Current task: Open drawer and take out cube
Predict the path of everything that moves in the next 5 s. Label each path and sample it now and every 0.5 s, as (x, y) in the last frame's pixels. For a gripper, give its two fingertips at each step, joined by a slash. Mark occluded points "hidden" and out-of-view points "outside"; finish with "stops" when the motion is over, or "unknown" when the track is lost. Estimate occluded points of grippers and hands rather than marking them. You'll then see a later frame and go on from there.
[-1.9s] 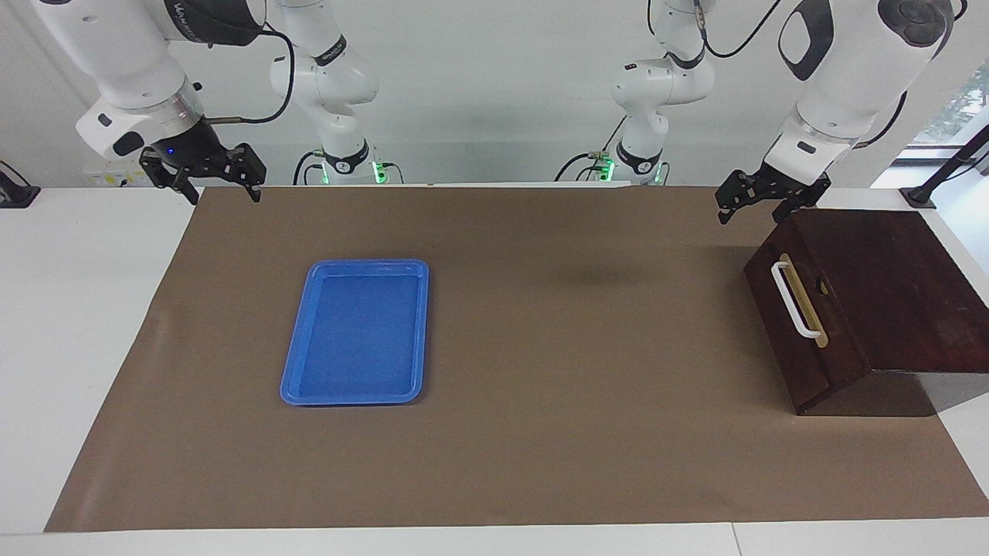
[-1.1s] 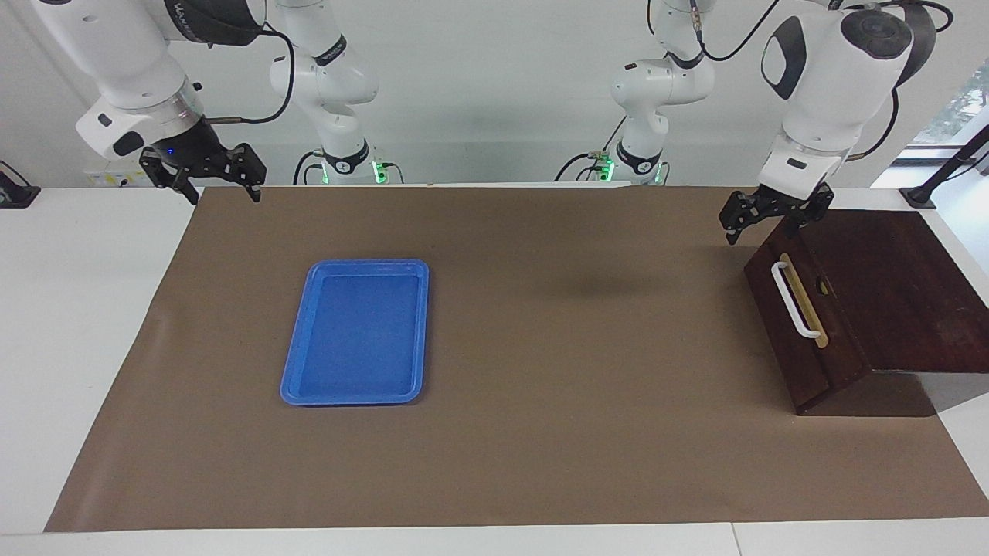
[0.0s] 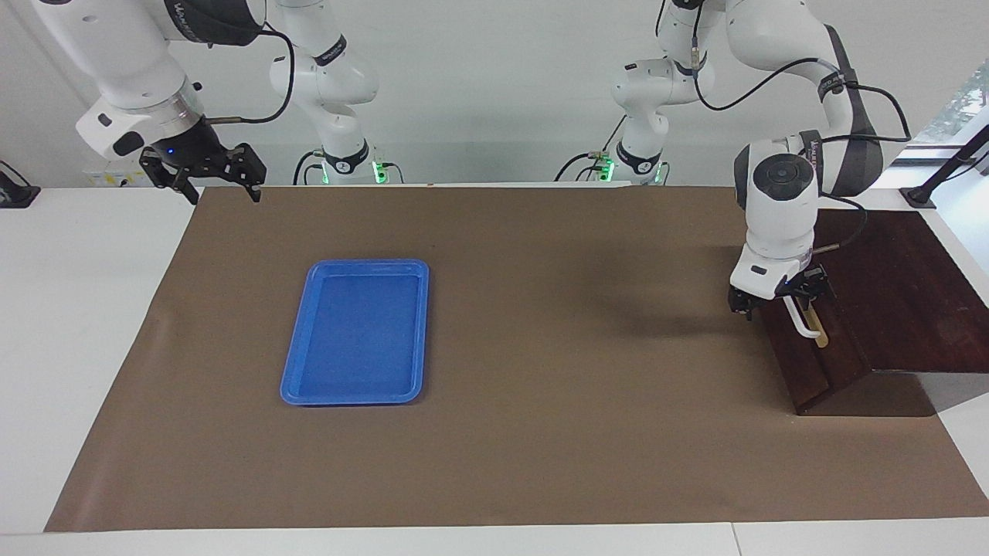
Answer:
wooden drawer with white handle: (859, 307) (859, 307) (859, 307) (831, 307) (807, 307) (801, 307) stops
robot's left gripper: (753, 316)/(804, 306) (752, 316)/(802, 306) (745, 318)/(795, 309) (716, 320)/(766, 315) (695, 320)/(745, 317) (686, 313)/(736, 309) (715, 278)/(763, 267) (796, 279)/(812, 246) (808, 299)/(796, 260) (805, 305)/(785, 267) (795, 307)/(776, 269)

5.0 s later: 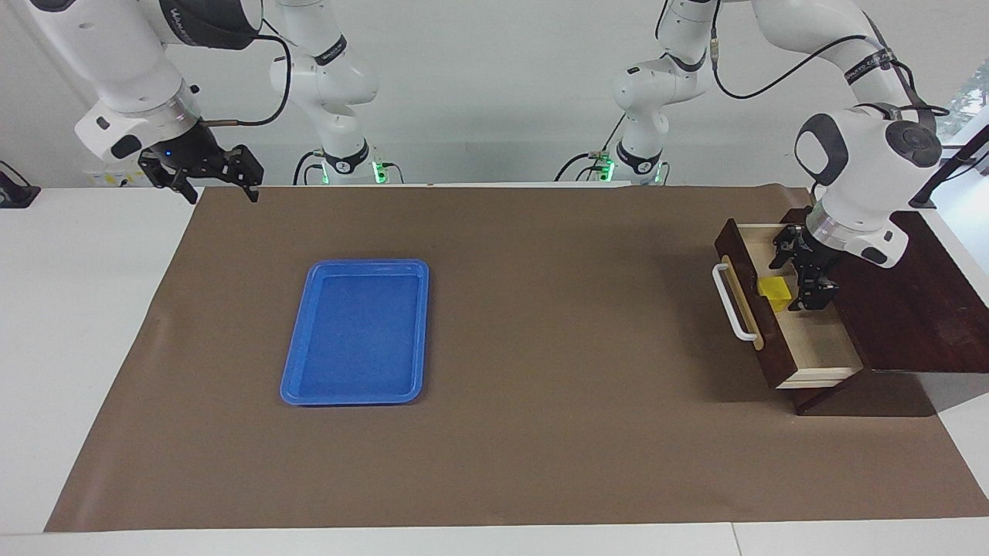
yellow cube: (773, 293) (773, 293) (773, 285) (741, 254) (620, 249) (579, 259) (555, 265) stops
robot's left gripper: (795, 307)/(776, 269) (787, 303)/(774, 277) (797, 294)/(786, 272) (763, 267)/(755, 243) (627, 260)/(622, 236) (577, 277)/(570, 253) (572, 275)/(565, 251) stops
robot's right gripper: (196, 200)/(253, 198) (196, 199)/(253, 198) (196, 200)/(253, 198) (222, 203)/(273, 206) (311, 212)/(344, 231) (430, 253)/(444, 284) (487, 266)/(496, 302) (525, 260)/(533, 299) (538, 254)/(549, 293) (543, 254)/(553, 290) (547, 264)/(553, 287)

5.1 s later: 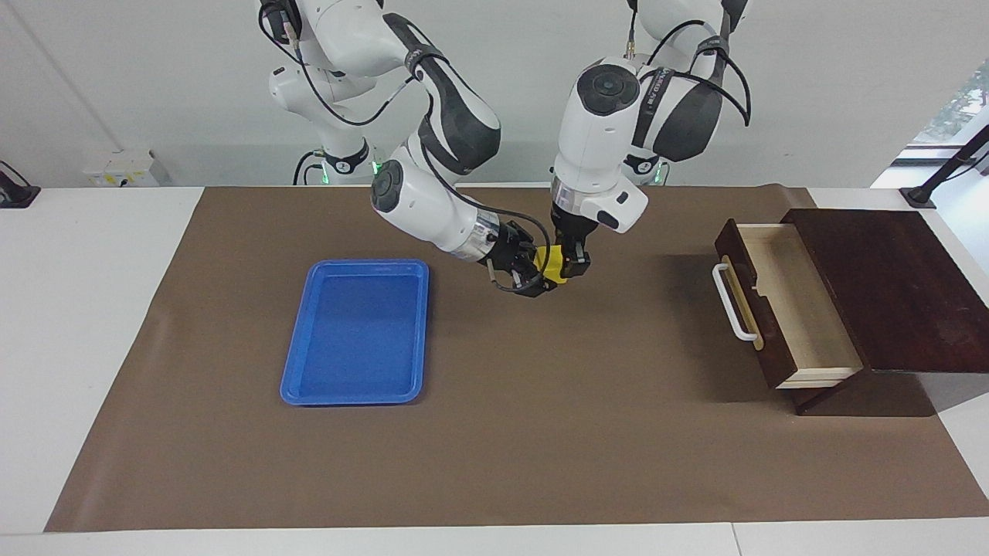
wooden drawer with white handle: (799, 307) (799, 307) (799, 307) (799, 307) (802, 307) (814, 307) (828, 307) (831, 307) (831, 307) (835, 307) (856, 307)
yellow cube: (550, 264) (550, 266) (548, 267) (496, 286) (418, 319) (380, 347) (385, 354) stops
robot's left gripper: (567, 275)/(561, 252) (566, 276)/(560, 252) (599, 292)/(587, 251) (686, 322)/(676, 281) (755, 332)/(744, 292) (785, 332)/(775, 292) (805, 330)/(795, 291) (786, 323)/(779, 282) (772, 324)/(765, 284) (785, 321)/(776, 281) (812, 320)/(804, 281)
robot's right gripper: (547, 264)/(553, 287) (546, 265)/(552, 287) (542, 268)/(548, 290) (476, 292)/(478, 318) (397, 322)/(397, 347) (384, 347)/(384, 371) (390, 352)/(390, 374) (391, 351)/(392, 373) (389, 347)/(390, 377) (388, 346)/(389, 378) (373, 337)/(372, 377)

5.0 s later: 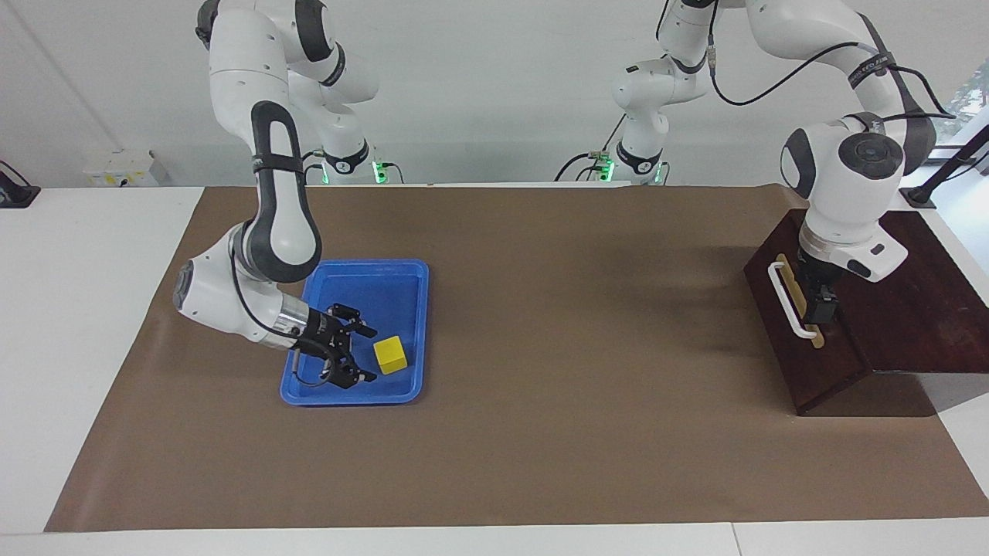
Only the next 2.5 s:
robot's left gripper: (813, 320)/(804, 281) (816, 320)/(809, 281) (753, 283)/(765, 251) (711, 233)/(754, 220) (710, 227)/(756, 221) (705, 214)/(754, 213)
robot's right gripper: (372, 337)/(371, 377) (307, 294)/(316, 330) (225, 244)/(268, 259) (180, 187)/(235, 187) (198, 186)/(253, 185) (190, 204)/(247, 204)

